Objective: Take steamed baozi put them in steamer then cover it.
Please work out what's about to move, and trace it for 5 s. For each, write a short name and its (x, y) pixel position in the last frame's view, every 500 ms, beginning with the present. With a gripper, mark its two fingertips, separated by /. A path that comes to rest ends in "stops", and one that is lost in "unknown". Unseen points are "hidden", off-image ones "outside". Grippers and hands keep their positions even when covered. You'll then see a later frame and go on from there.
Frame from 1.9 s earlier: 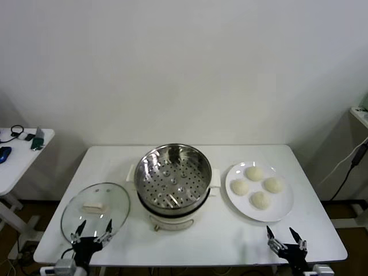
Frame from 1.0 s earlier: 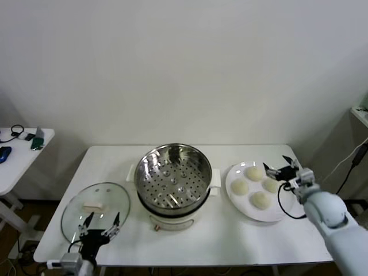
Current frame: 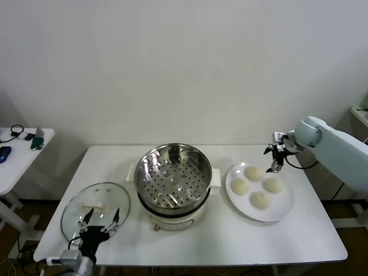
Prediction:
white baozi: (254, 173) (253, 173) (253, 173) (252, 172) (252, 173) (256, 162) (224, 134) (195, 139) (181, 157) (176, 164) (175, 164)
robot's left gripper: (94, 207)/(119, 207) (93, 206)/(118, 206) (95, 206)/(119, 206) (93, 205)/(118, 205) (93, 205)/(118, 205) (92, 204)/(117, 204) (92, 203)/(117, 203) stops
robot's right gripper: (265, 156)/(268, 174) (258, 162)/(261, 179) (256, 164)/(260, 181) (256, 165)/(259, 179) (257, 167)/(260, 180) (255, 148)/(260, 160) (216, 117)/(228, 129) (180, 142)/(198, 148) (175, 159)/(191, 161) (171, 162)/(187, 165) (171, 150)/(192, 157)

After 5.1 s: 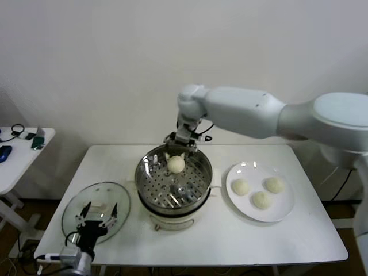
white baozi: (240, 187) (240, 187) (240, 187) (240, 187) (239, 186) (238, 186) (239, 178) (241, 159) (209, 138) (167, 154) (155, 172)
robot's right gripper: (179, 144)/(199, 154) (235, 143)/(245, 163) (247, 162)/(252, 182) (245, 172)/(248, 191) (244, 176)/(247, 194) (244, 178)/(246, 195) (244, 176)/(247, 190) (242, 144)/(245, 159) (200, 123)/(204, 140) (166, 151)/(171, 168) (157, 167)/(163, 182)

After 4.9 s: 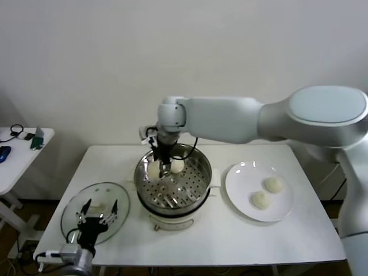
white baozi: (155, 170) (155, 178) stops
white baozi: (260, 200) (260, 200) (260, 200) (260, 200) (260, 200) (260, 200) (259, 200) (241, 171) (224, 143) (190, 167) (174, 185)
robot's right gripper: (157, 164)/(163, 180) (155, 168)/(163, 186) (184, 142)/(193, 161) (255, 155)/(264, 175) (267, 178)/(275, 198) (263, 189)/(270, 209) (261, 191)/(267, 209) (261, 184)/(266, 198) (223, 133)/(234, 146) (173, 168)/(191, 173) (167, 191)/(185, 193)

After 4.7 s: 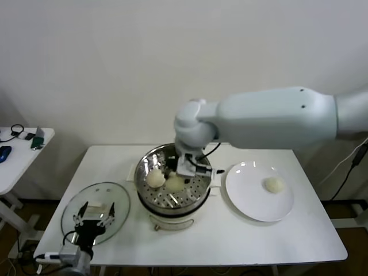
white baozi: (175, 182) (173, 187) (172, 191) (170, 195) stops
white baozi: (274, 185) (274, 185) (274, 185) (274, 185) (274, 185) (274, 185) (273, 184) (273, 183) (273, 179) (248, 146) (220, 146)
robot's right gripper: (169, 182)/(187, 185) (167, 195)/(184, 196) (160, 192)/(184, 194) (197, 155)/(218, 167) (260, 149)/(273, 167) (276, 166)/(285, 184) (275, 175)/(283, 192) (275, 177)/(281, 192) (275, 173)/(280, 186) (252, 132)/(258, 146) (206, 143)/(211, 159)

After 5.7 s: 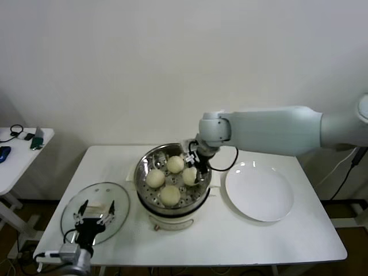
robot's left gripper: (89, 199)/(114, 199) (88, 199)/(114, 199) (88, 197)/(114, 196) (88, 191)/(114, 191) (83, 188)/(110, 190) (64, 191)/(88, 199) (78, 203)/(90, 214) (85, 201)/(92, 212) (86, 193)/(92, 204) (90, 193)/(93, 201) (91, 196)/(92, 197)
robot's right gripper: (193, 169)/(199, 183) (189, 163)/(197, 183) (183, 118)/(180, 140) (237, 92)/(220, 106) (285, 123)/(264, 129) (294, 182)/(272, 183) (287, 207)/(265, 206) (287, 216)/(264, 214) (288, 222)/(266, 220) stops

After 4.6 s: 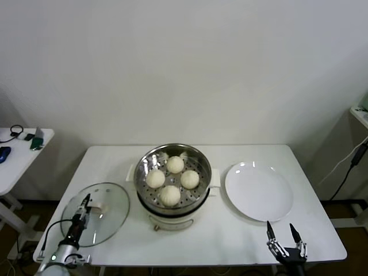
glass lid with white handle: (95, 214) (93, 214) (78, 193) (90, 171) (132, 170) (167, 172) (174, 175) stops
robot's left gripper: (90, 193)/(93, 200) (91, 196)/(92, 197) (73, 177)/(74, 178) (76, 148)/(78, 150) (125, 148)/(126, 150) (161, 149)/(161, 151) (171, 153)/(171, 154) (168, 153)/(168, 155) (168, 153)/(169, 156) (165, 150)/(171, 164) (151, 156)/(167, 173)
robot's right gripper: (287, 225)/(265, 222) (287, 224)/(264, 222) (287, 227)/(264, 225) (286, 228)/(261, 227) (279, 222)/(254, 222) (278, 222)/(254, 223) (283, 225)/(258, 225) (284, 226)/(260, 226) (283, 226)/(259, 226) (281, 226)/(258, 225) (279, 221)/(255, 221)

